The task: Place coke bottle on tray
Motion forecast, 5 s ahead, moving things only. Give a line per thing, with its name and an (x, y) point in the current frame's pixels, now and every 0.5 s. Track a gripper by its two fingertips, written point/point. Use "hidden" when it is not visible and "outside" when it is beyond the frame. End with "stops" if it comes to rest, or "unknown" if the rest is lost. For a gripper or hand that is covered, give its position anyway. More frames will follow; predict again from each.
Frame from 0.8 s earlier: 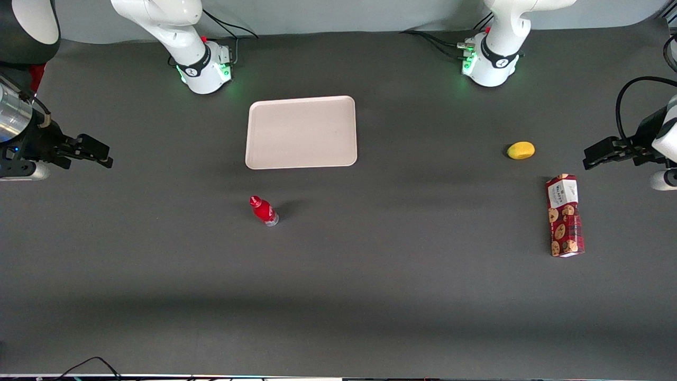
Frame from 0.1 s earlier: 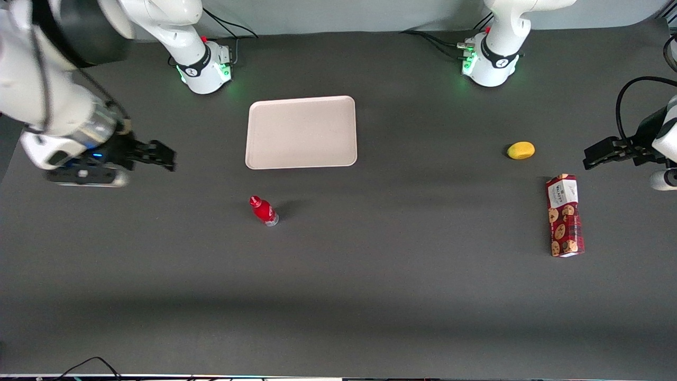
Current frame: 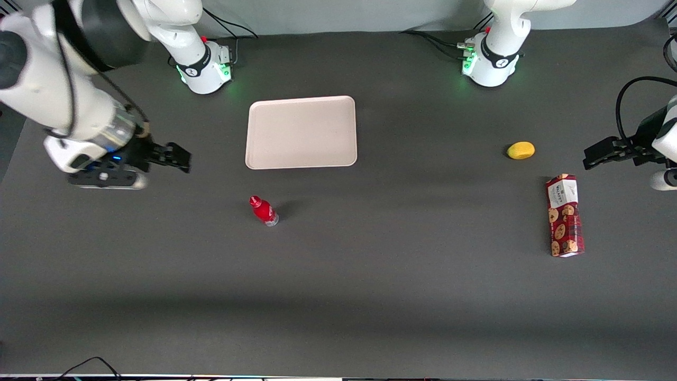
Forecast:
red coke bottle: (264, 212) (264, 212) (264, 212) (264, 212) (264, 212) (260, 204) (255, 195) (250, 186) (250, 164) (249, 145) (250, 140)
gripper: (152, 169)/(189, 170) (216, 191)/(250, 192) (241, 198)/(271, 199) (244, 200)/(272, 200) (244, 204)/(269, 204) (248, 206)/(265, 206) (253, 208)/(264, 208) (238, 182)/(250, 183) (233, 143)/(246, 144) (236, 138)/(247, 138) (237, 132)/(249, 133)

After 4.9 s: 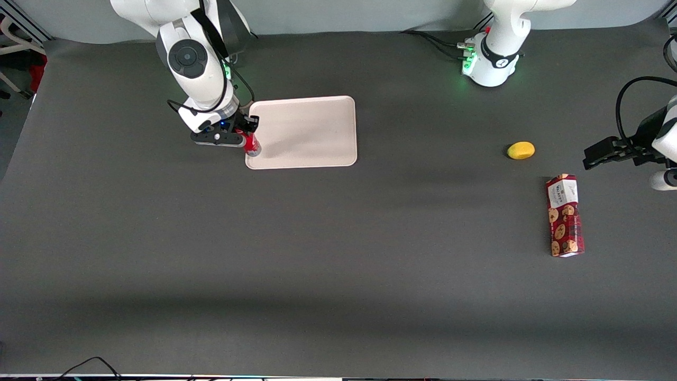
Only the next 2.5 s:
gripper: (236, 133)/(248, 134) (244, 133)/(255, 133) (249, 126)/(259, 127) (242, 125)/(266, 126) (216, 145)/(246, 147) (130, 177)/(166, 182)

